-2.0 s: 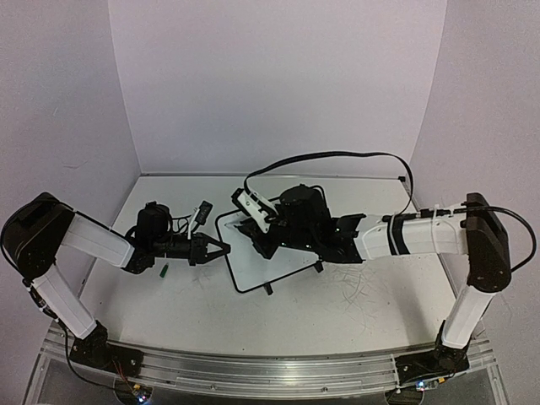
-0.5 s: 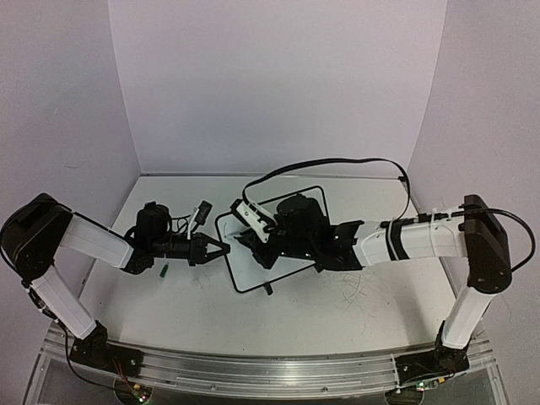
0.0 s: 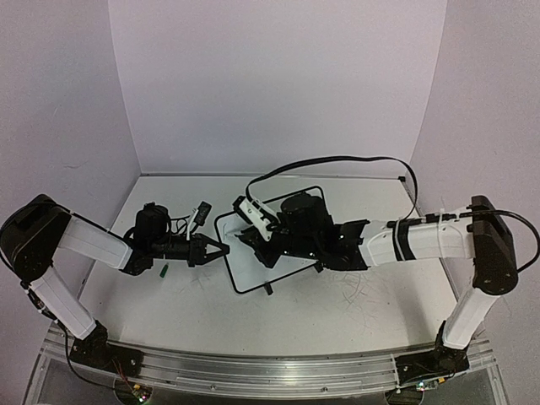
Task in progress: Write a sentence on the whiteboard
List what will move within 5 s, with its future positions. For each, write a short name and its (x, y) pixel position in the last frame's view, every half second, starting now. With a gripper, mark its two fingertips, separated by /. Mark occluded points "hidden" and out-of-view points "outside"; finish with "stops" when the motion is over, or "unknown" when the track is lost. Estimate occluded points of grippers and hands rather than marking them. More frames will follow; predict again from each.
robot's right gripper: (242, 236)/(243, 234) (240, 228)/(242, 226) (240, 228)/(242, 226) (241, 229)/(242, 227) (241, 230)/(243, 228) (244, 237)/(246, 235) (245, 240)/(246, 238) (244, 232)/(246, 230) (245, 225)/(247, 223) (246, 227)/(248, 225) (251, 235)/(252, 234)

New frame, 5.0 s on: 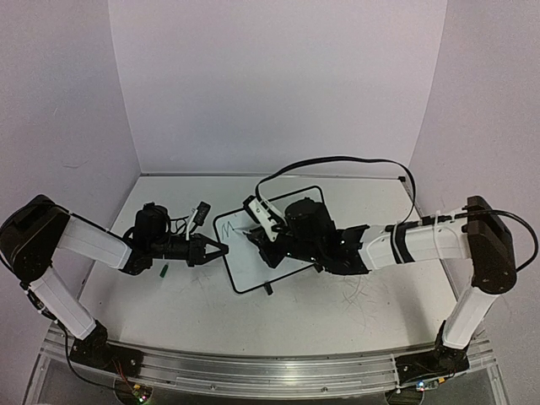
robot's right gripper: (251, 235)/(252, 234) (252, 237)/(253, 235) (253, 239)/(255, 237) (269, 216)/(270, 214) (259, 229)/(261, 227) (254, 239)/(256, 237) (255, 234)/(257, 232) (255, 234)/(257, 232) (256, 231)/(258, 229) (255, 232)/(257, 230) (254, 235)/(256, 233)

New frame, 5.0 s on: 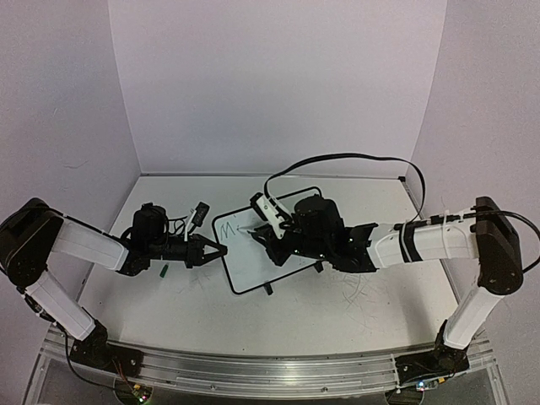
white marker pen: (251, 232) (251, 235) (252, 239) (253, 240) (255, 236) (255, 233) (255, 230) (259, 223) (257, 227) (255, 229) (257, 233)
robot's right gripper: (254, 235)/(256, 233) (254, 236)/(256, 234) (254, 240)/(256, 238) (259, 241)/(261, 239) (259, 238)/(261, 236) (257, 232)/(259, 230) (253, 240)/(255, 239) (262, 225)/(264, 224) (260, 230)/(262, 228) (259, 230)/(261, 229) (261, 235)/(263, 233)

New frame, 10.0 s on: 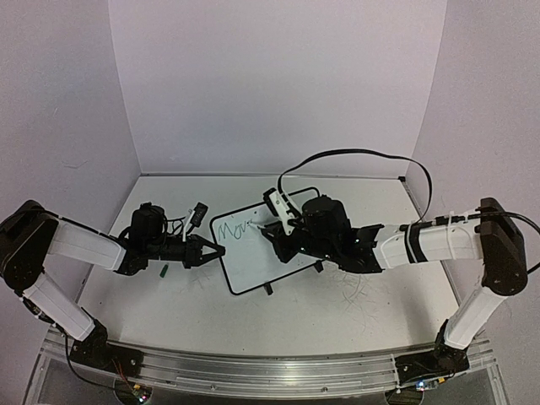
white marker pen: (261, 229) (262, 232) (269, 231) (280, 224) (279, 220) (278, 221) (278, 224) (277, 224) (273, 221) (274, 224) (276, 230)
robot's right gripper: (264, 230)/(266, 229) (265, 234)/(267, 233) (269, 237)/(271, 235) (286, 224)/(288, 222) (280, 223)/(282, 221) (281, 223)/(283, 221) (281, 227)/(283, 225) (281, 227)/(282, 226) (277, 224)/(279, 222) (278, 225)/(280, 224) (280, 233)/(282, 231)

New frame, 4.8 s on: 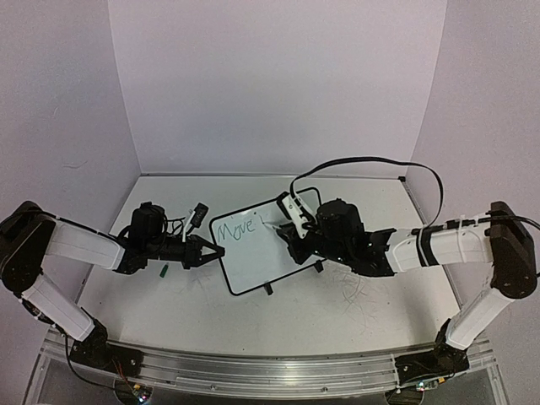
white marker pen: (275, 229) (276, 230) (278, 224) (279, 221) (280, 226) (282, 223) (284, 219) stops
robot's right gripper: (280, 231)/(282, 229) (280, 233)/(282, 231) (281, 226)/(283, 224) (281, 222)/(283, 221) (284, 230)/(286, 229) (285, 227)/(287, 226) (285, 219)/(287, 218) stops

